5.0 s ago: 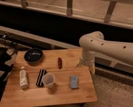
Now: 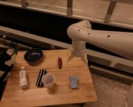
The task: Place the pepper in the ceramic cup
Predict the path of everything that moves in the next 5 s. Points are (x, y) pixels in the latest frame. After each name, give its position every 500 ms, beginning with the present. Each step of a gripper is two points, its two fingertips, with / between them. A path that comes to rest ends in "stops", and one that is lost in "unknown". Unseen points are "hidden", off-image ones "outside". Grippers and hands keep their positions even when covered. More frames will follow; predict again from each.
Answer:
robot's right gripper: (70, 61)/(87, 64) (68, 60)/(84, 62) (66, 59)/(82, 61) (64, 58)/(80, 59) (62, 57)/(78, 58) (59, 56)/(75, 57) (57, 55)/(73, 56) (54, 54)/(70, 54) (53, 53)/(69, 54) (52, 52)/(68, 52) (51, 52)/(67, 52)

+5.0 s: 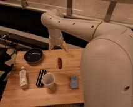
robot's right gripper: (51, 52)/(67, 52) (49, 54)/(64, 54) (50, 55)/(65, 56) (51, 55)/(65, 56) (52, 55)/(66, 58) (51, 55)/(64, 57) (51, 54)/(64, 57) (49, 55)/(62, 57) (52, 58)/(64, 60) (50, 58)/(63, 60) (51, 59)/(63, 60)

